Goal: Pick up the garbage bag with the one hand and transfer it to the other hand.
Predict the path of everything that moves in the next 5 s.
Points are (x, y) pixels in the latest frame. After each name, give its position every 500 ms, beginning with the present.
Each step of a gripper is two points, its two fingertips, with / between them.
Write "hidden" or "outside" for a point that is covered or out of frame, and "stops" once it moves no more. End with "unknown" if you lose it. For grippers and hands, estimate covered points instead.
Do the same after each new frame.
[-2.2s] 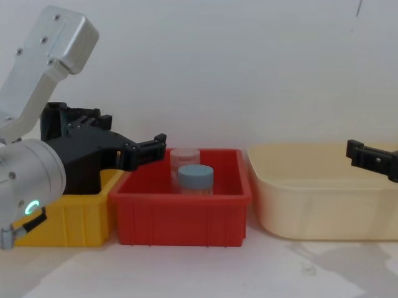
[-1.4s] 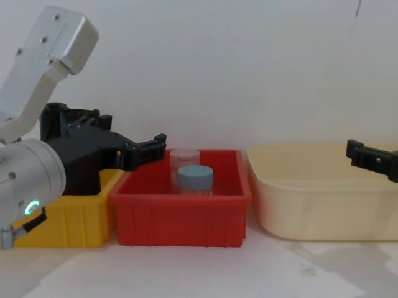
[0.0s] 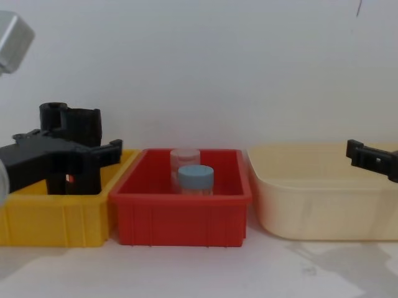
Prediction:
black garbage bag roll: (83, 168) (84, 168) (87, 168) (90, 168) (92, 148) (92, 123) (98, 109) (121, 87) (158, 82) (196, 78) (228, 74)
robot's left gripper: (73, 132)/(125, 147) (40, 126)/(93, 136) (50, 135)/(98, 144) (94, 142)/(116, 150) (95, 118)/(117, 126) (95, 104)/(117, 111) (99, 82)/(122, 89) (122, 61)/(144, 67) (165, 55)/(186, 60) (209, 54)/(230, 57) (235, 50)/(257, 53)
robot's right gripper: (349, 145)/outside (349, 145)/outside (349, 145)/outside (349, 145)/outside (349, 145)/outside (349, 145)/outside (349, 145)/outside (346, 141)/outside (318, 113)/(369, 106) (274, 77)/(320, 74) (241, 85)/(285, 81)

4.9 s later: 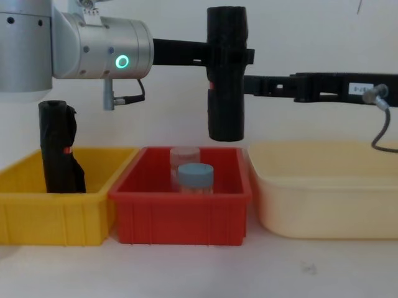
black garbage bag roll: (226, 74) (236, 75) (246, 76) (256, 78) (260, 73) (263, 71) (262, 73) (264, 74) (270, 76) (274, 78) (279, 77)
robot's left gripper: (232, 51)/(254, 55) (243, 44)/(264, 48) (254, 49)/(274, 52) (267, 57)/(287, 58) (277, 49)/(298, 50) (280, 47)/(300, 47) (276, 50)/(297, 49) (279, 50)/(299, 48) (287, 53)/(308, 51) (291, 55)/(311, 53) (290, 55)/(315, 53)
robot's right gripper: (245, 82)/(289, 78) (237, 103)/(279, 99) (232, 100)/(275, 98) (224, 93)/(266, 93) (222, 99)/(264, 100) (230, 110)/(272, 109) (249, 115)/(290, 115) (251, 113)/(292, 115) (246, 109)/(287, 113) (245, 108)/(276, 111) (250, 108)/(270, 110)

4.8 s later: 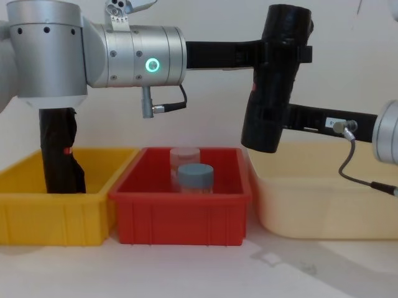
black garbage bag roll: (275, 79) (284, 73) (297, 70) (313, 71) (329, 71) (345, 72) (331, 145) (327, 163) stops
robot's left gripper: (291, 55)/(312, 53) (285, 56)/(320, 53) (273, 56)/(312, 52) (244, 48)/(282, 37) (195, 51)/(232, 35) (154, 77)/(192, 62) (138, 91)/(177, 77) (133, 95)/(173, 81) stops
robot's right gripper: (250, 108)/(270, 110) (255, 104)/(275, 107) (270, 95)/(290, 98) (287, 105)/(307, 107) (306, 109)/(325, 109) (322, 98)/(341, 99) (325, 85)/(358, 87) (318, 51)/(360, 51) (282, 24)/(324, 21) (217, 45)/(258, 38) (195, 67)/(236, 58)

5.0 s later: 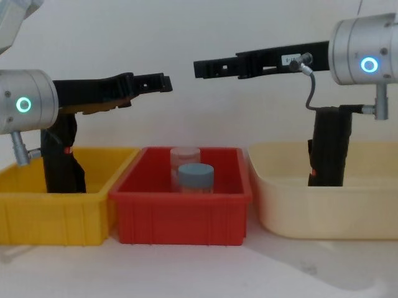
robot's right gripper: (195, 67)/(236, 58) (196, 94)/(237, 83) (190, 124)/(230, 110) (186, 134)/(226, 121) (185, 143)/(225, 131) (179, 149)/(219, 138) (170, 162)/(211, 150) (164, 170)/(205, 158) (160, 173)/(201, 161) (159, 178)/(199, 163) (166, 178)/(195, 165)

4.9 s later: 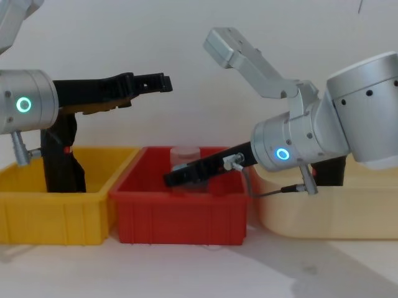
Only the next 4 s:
black garbage bag roll: (328, 163) (328, 163) (328, 163) (328, 163) (333, 163) (341, 163) (364, 206) hidden hidden
blue-lidded toothpick jar: (190, 196) (196, 186) (231, 144) (273, 93) (312, 90) (337, 98) (335, 180) (344, 176) (340, 176)
robot's left gripper: (132, 97)/(171, 83) (132, 97)/(171, 83) (132, 97)/(171, 83) (132, 97)/(171, 83) (132, 97)/(171, 83) (132, 97)/(171, 83) (132, 97)/(171, 83) (133, 97)/(172, 83) (155, 97)/(190, 83)
robot's right gripper: (164, 179)/(197, 165) (173, 172)/(199, 161) (198, 121)/(226, 113) (253, 60)/(283, 56) (300, 65)/(329, 62) (325, 76)/(354, 71) (319, 76)/(354, 69) (281, 60)/(323, 54) (236, 49)/(281, 45)

